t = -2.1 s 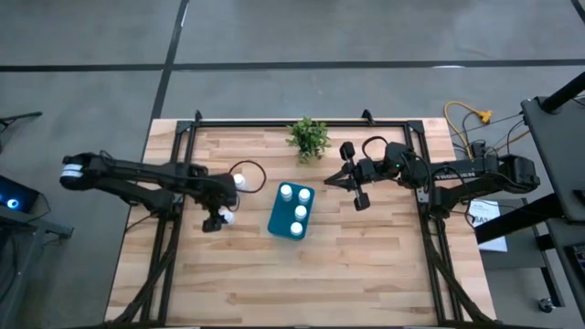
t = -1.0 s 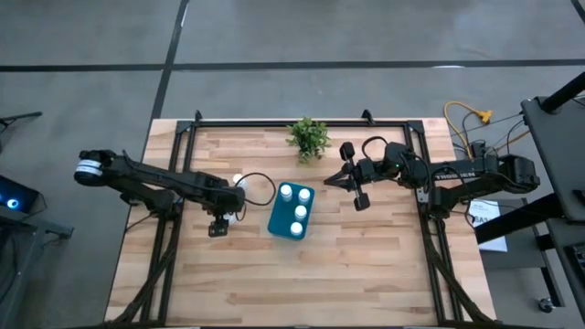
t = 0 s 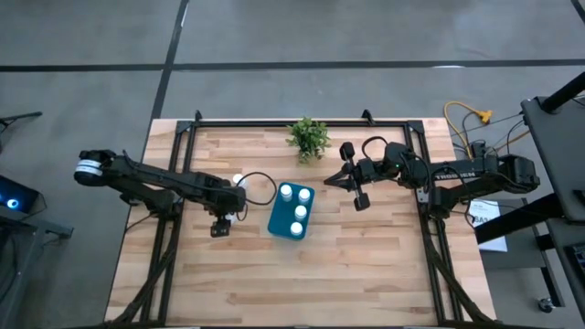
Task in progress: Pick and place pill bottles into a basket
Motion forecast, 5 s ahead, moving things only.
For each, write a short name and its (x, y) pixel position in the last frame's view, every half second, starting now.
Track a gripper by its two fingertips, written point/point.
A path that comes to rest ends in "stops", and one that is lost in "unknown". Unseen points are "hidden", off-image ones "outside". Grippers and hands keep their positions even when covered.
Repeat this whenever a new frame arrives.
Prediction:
white pill bottle: (229, 216) (229, 216) (231, 214) (241, 212) (256, 211) (269, 210) (281, 209) stops
robot's left gripper: (233, 210)/(232, 225) (232, 214)/(231, 223) (234, 214)/(233, 222) (244, 212)/(243, 220) (261, 207)/(260, 216) (275, 203)/(273, 212) (286, 201)/(284, 210) (290, 199)/(288, 208) stops

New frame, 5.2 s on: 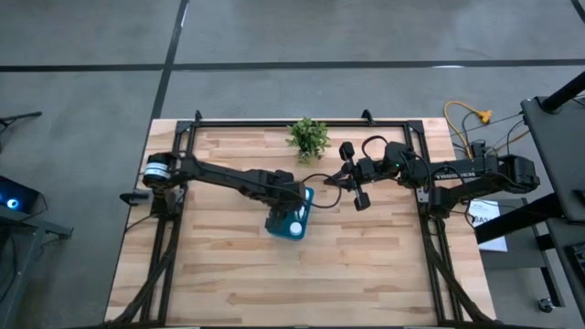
robot's left gripper: (290, 201)/(288, 209) (291, 201)/(289, 211) (292, 203)/(289, 212) (292, 206)/(290, 216) (292, 205)/(290, 215) (291, 204)/(289, 215) (292, 202)/(289, 218) (299, 208)/(291, 227) (280, 200)/(275, 213) (263, 183)/(262, 185) (245, 171)/(245, 172)

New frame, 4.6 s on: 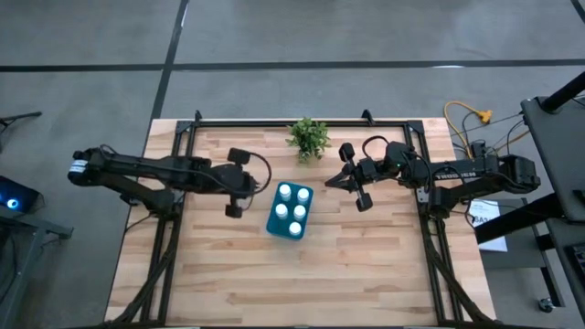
white pill bottle: hidden (239, 183) (239, 183) (239, 183) (239, 183) (239, 183) (239, 182) (239, 182) (238, 181) (238, 181) (248, 193)
robot's left gripper: (259, 183)/(259, 184) (244, 171)/(244, 171) (240, 166)/(240, 171) (240, 166)/(241, 180) (239, 170)/(240, 186) (241, 167)/(243, 183) (242, 170)/(244, 186) (244, 172)/(245, 186) (242, 175)/(242, 183) (241, 174)/(241, 181) (255, 185)/(254, 193)

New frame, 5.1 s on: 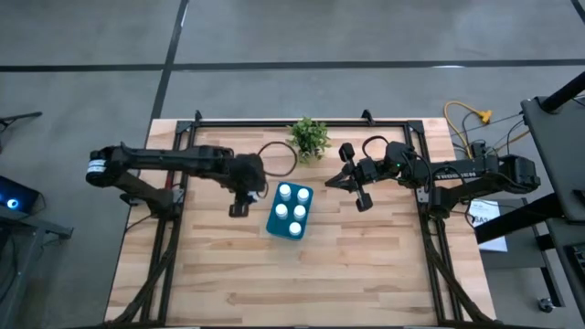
white pill bottle: (250, 196) (265, 214) (274, 220) (275, 222) stops
robot's left gripper: (258, 189)/(257, 198) (271, 207)/(269, 216) (280, 214)/(278, 223) (282, 215)/(280, 224) (285, 218)/(282, 227) (285, 220)/(281, 231) (286, 219)/(282, 231) (284, 216)/(280, 229) (271, 206)/(266, 220) (261, 194)/(258, 208) (248, 185)/(247, 199)
robot's right gripper: (325, 183)/(325, 183) (325, 183)/(325, 183) (325, 183)/(325, 183) (325, 183)/(325, 183) (325, 183)/(325, 183) (325, 183)/(325, 183) (325, 183)/(325, 183) (325, 183)/(325, 183) (326, 184)/(326, 184) (343, 183)/(343, 183) (366, 191)/(366, 191)

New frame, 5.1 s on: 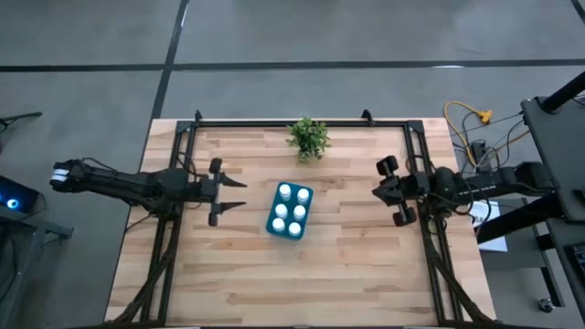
robot's left gripper: (245, 185)/(245, 200) (233, 184)/(233, 199) (215, 179)/(214, 194) (218, 182)/(217, 196) (218, 183)/(216, 198) (217, 189)/(214, 203) (217, 191)/(214, 205) (220, 189)/(217, 203) (217, 201)/(210, 215) (196, 211)/(185, 225) (194, 216)/(183, 228)
robot's right gripper: (371, 191)/(371, 191) (386, 195)/(386, 195) (391, 192)/(391, 192) (379, 193)/(379, 193) (372, 198)/(372, 198) stops

